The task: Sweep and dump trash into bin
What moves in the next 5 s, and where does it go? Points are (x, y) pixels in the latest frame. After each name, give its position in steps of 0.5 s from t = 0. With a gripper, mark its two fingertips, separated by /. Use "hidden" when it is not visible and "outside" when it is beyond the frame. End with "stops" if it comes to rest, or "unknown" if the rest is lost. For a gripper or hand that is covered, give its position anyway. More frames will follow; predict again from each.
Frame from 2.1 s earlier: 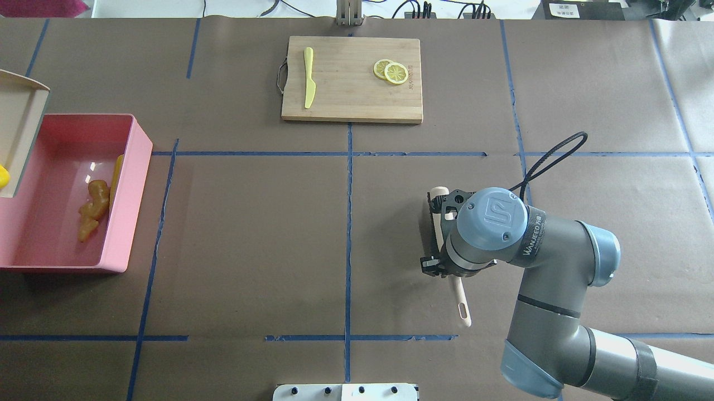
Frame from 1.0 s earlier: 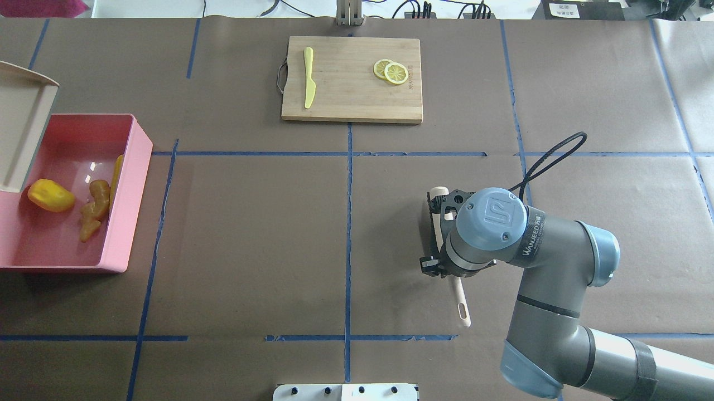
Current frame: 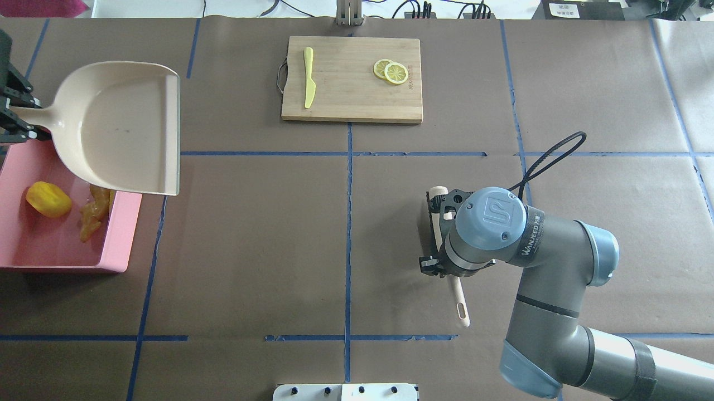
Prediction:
beige dustpan: (105, 126) (166, 162) (227, 199) (265, 223) (278, 233) (292, 242) stops
robot's left gripper: (50, 122)/(48, 139) (139, 170)/(135, 186) (192, 201)/(189, 217) (236, 218)/(235, 233) (251, 235)/(250, 250) (257, 236)/(256, 251) (256, 216)/(254, 257) (239, 208)/(238, 254) (185, 165)/(191, 211) (55, 112)/(76, 154) outside

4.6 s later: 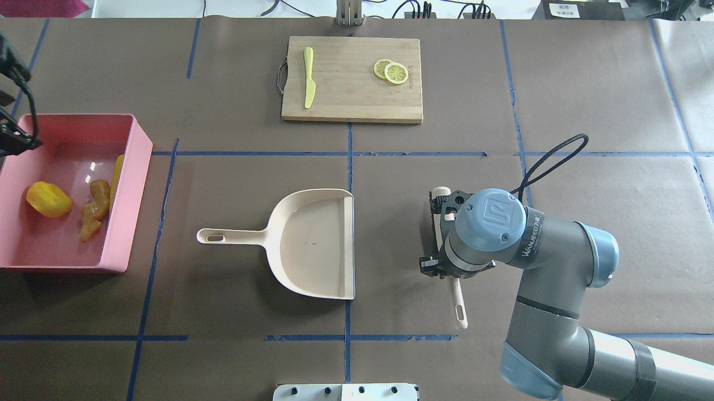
beige hand brush with black bristles: (446, 250) (447, 245) (449, 241) (466, 232) (551, 207) (641, 194) (690, 203) (694, 220) (682, 234) (678, 240) (677, 241)
robot's left gripper: (7, 105)/(34, 145) outside outside outside outside outside outside stops
robot's right gripper: (439, 273)/(450, 272) (438, 274)/(449, 273) (437, 273)/(449, 272) (444, 257)/(455, 256) (521, 232)/(533, 230) (638, 220)/(650, 217) (707, 244)/outside (687, 249)/(699, 249) (672, 262)/(685, 261) (660, 256)/(696, 254) (702, 248)/outside

